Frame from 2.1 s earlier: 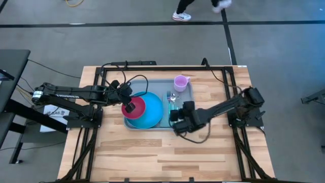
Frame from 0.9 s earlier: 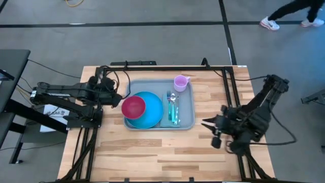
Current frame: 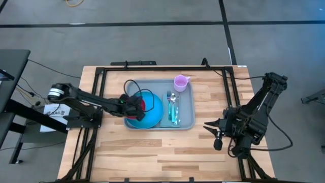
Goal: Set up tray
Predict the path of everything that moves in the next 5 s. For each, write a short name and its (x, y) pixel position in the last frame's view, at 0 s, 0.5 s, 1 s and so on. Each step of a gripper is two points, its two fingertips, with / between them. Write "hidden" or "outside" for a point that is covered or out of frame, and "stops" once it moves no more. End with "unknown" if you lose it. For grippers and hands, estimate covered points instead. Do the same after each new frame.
red bowl: (134, 107) (140, 109) (143, 109) stops
robot's left gripper: (137, 104)/(139, 106) (149, 107)/(151, 109) (152, 103)/(154, 105) (152, 99)/(154, 101) (118, 88)/(120, 91) (123, 112)/(123, 115) (132, 113)/(132, 117) (126, 107)/(126, 110) (121, 99)/(121, 102) (125, 100)/(125, 103) (126, 102)/(127, 105)
robot's right gripper: (204, 126)/(204, 124) (204, 126)/(204, 124) (204, 127)/(204, 124) (204, 127)/(204, 124) (208, 135)/(208, 132) (208, 134)/(208, 131) (205, 144)/(204, 140) (216, 125)/(215, 123) (214, 121)/(213, 118) (210, 120)/(210, 117) (208, 120)/(207, 118)

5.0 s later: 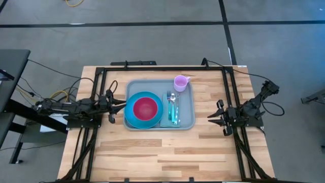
robot's right gripper: (208, 120)/(207, 118) (212, 130)/(211, 128) (206, 117)/(206, 115) (206, 114)/(205, 112) stops

